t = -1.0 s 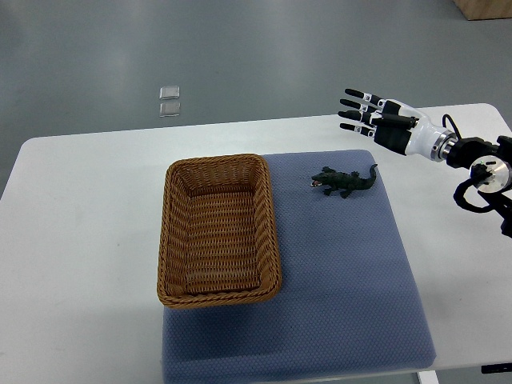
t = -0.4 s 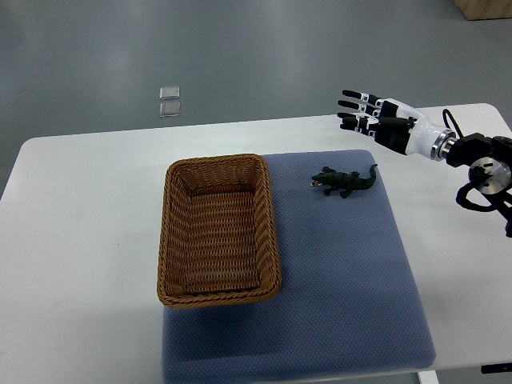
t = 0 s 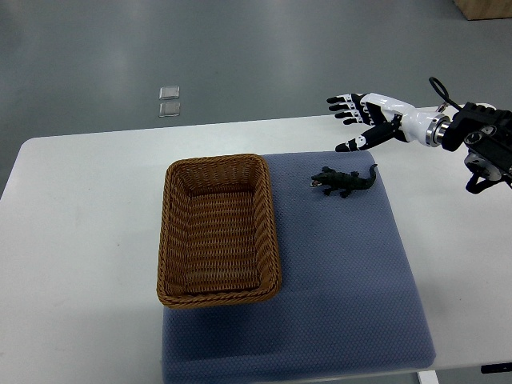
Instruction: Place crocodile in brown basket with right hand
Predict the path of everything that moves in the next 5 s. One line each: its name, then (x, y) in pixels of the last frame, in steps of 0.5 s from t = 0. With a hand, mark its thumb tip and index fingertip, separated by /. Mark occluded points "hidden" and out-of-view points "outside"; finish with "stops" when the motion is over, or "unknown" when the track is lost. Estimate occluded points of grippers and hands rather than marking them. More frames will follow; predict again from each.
dark green toy crocodile: (344, 181) (344, 181) (344, 181) (344, 181) (344, 181) (342, 175) (339, 168) (337, 161) (299, 151) (240, 174) (223, 208)
right hand: (337, 149)/(327, 101) (345, 173)/(309, 135) (344, 193)/(305, 157) (341, 198)/(304, 161) (339, 197)/(312, 170) (338, 191)/(313, 166) (336, 183)/(312, 158) (334, 175)/(310, 150) (305, 166)/(272, 143) (251, 185)/(211, 170) (239, 205)/(186, 189)

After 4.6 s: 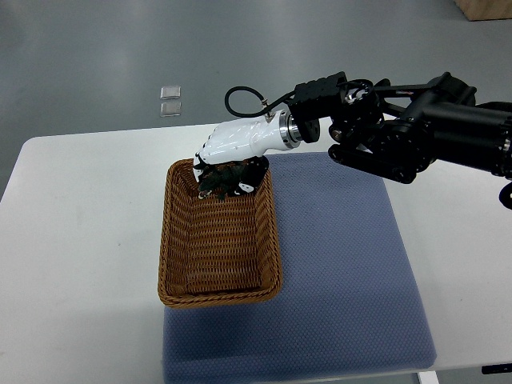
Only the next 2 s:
dark green toy crocodile: (226, 180) (222, 215) (218, 243) (215, 248) (213, 253)
right hand: (239, 190)/(198, 178) (239, 209)/(183, 192) (244, 215)/(181, 193) (268, 174)/(232, 140) (291, 132)/(282, 87)

